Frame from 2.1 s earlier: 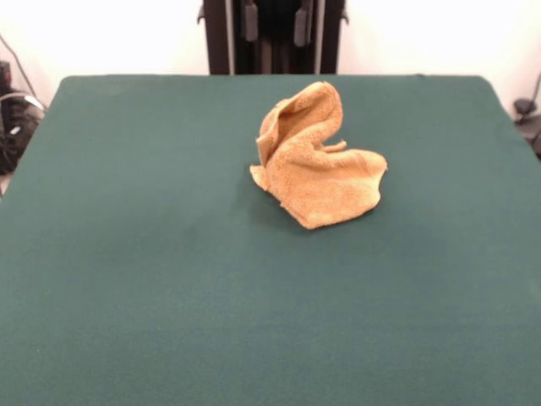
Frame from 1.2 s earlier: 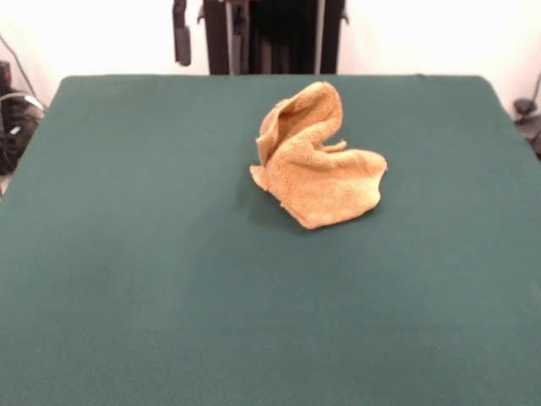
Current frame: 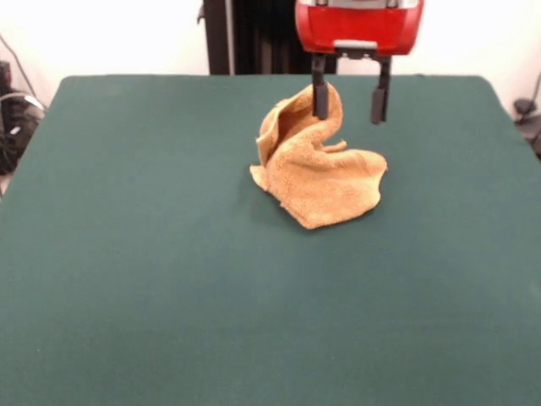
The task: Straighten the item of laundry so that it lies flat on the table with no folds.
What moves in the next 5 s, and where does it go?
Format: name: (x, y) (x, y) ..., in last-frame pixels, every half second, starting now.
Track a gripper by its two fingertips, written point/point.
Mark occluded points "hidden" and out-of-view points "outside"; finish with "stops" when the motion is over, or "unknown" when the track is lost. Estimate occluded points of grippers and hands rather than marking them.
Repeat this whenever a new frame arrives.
orange towel: (316, 162) (316, 162) (316, 162) (316, 162) (316, 162) (317, 163) (331, 168) (356, 175) (355, 176) stops
gripper: (378, 124)/(335, 120) (288, 103)/(252, 94) (281, 74)/(247, 63) (324, 77)/(293, 65) (291, 108)/(263, 95) (275, 155)/(251, 141) (298, 166)/(275, 151) (362, 133)/(337, 120) (386, 112)/(360, 99) (366, 118)/(343, 103) (358, 125)/(337, 110)

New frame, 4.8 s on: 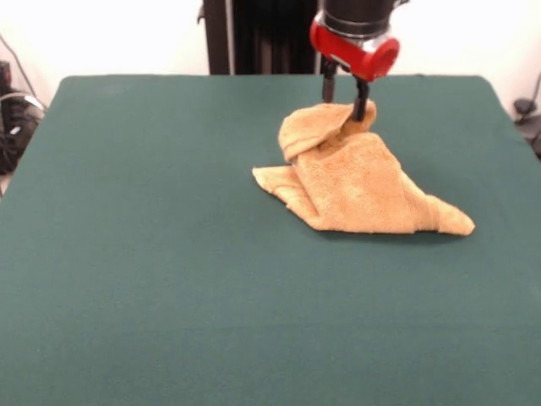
orange towel: (352, 177) (352, 179) (353, 181) (360, 176) (381, 167) (394, 156) (406, 147) (424, 135) (434, 127) (439, 147) (440, 157)
gripper: (358, 120)/(336, 106) (360, 137)/(339, 122) (348, 140)/(348, 140) (368, 129)/(368, 129) (420, 93)/(420, 93) (444, 68)/(444, 68) (451, 64)/(451, 64) (483, 45)/(483, 45) (499, 32)/(499, 32) (510, 35)/(495, 19) (515, 30)/(500, 14)

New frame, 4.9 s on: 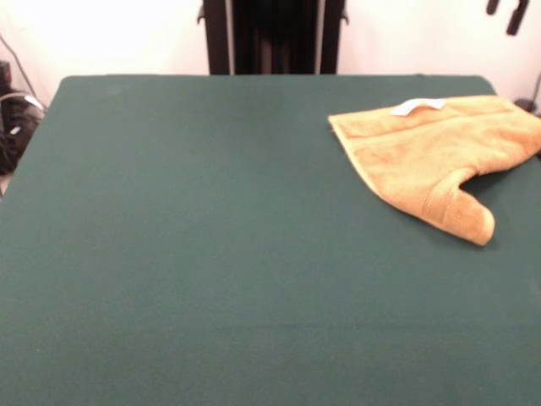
gripper: (516, 31)/(500, 15) (457, 25)/(445, 9) (353, 77)/(351, 59) (392, 159)/(391, 139) (377, 195)/(382, 175) (303, 214)/(314, 195) (326, 213)/(335, 193) (365, 191)/(372, 170) (365, 198)/(374, 177) (377, 214)/(385, 193) (389, 218)/(397, 197)

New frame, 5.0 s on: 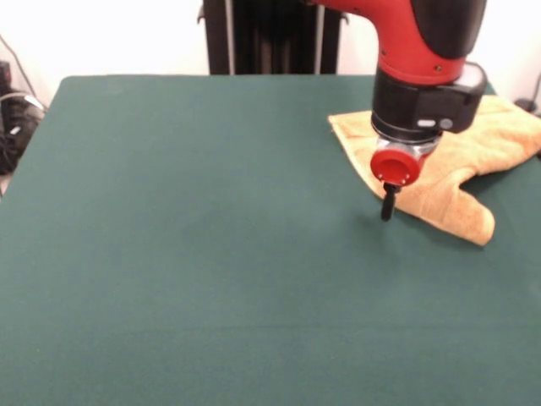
gripper: (389, 218)/(397, 197) (399, 219)/(407, 198) (415, 221)/(423, 200) (436, 238)/(445, 217) (444, 230)/(453, 210) (445, 218)/(445, 218) (429, 213)/(429, 213) (383, 170)/(383, 170) (360, 160)/(360, 160) (354, 170)/(362, 148) (341, 165)/(350, 144)

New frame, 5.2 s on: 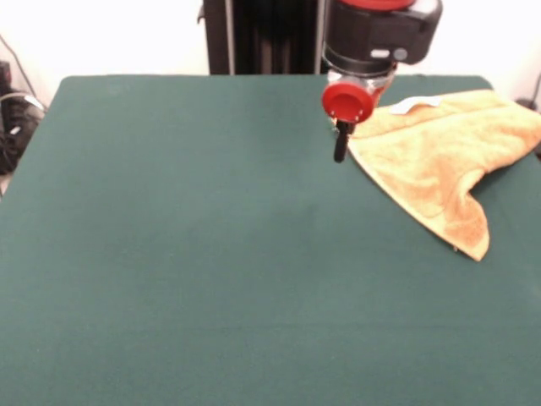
gripper: (341, 158)/(349, 137) (370, 130)/(376, 111) (375, 116)/(381, 96) (341, 107)/(348, 86) (328, 119)/(335, 96) (357, 132)/(360, 107) (293, 168)/(302, 141) (281, 214)/(289, 184) (314, 246)/(318, 215) (321, 239)/(324, 208) (333, 224)/(336, 192)

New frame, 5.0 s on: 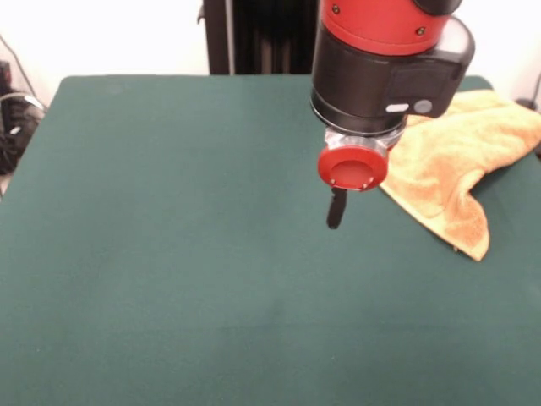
gripper: (333, 224)/(336, 192) (336, 203)/(339, 170) (400, 183)/(401, 149) (417, 184)/(419, 150) (414, 202)/(415, 168) (411, 207)/(413, 174) (400, 229)/(403, 194) (391, 244)/(394, 210) (388, 249)/(392, 215) (384, 241)/(389, 206) (389, 236)/(393, 201)

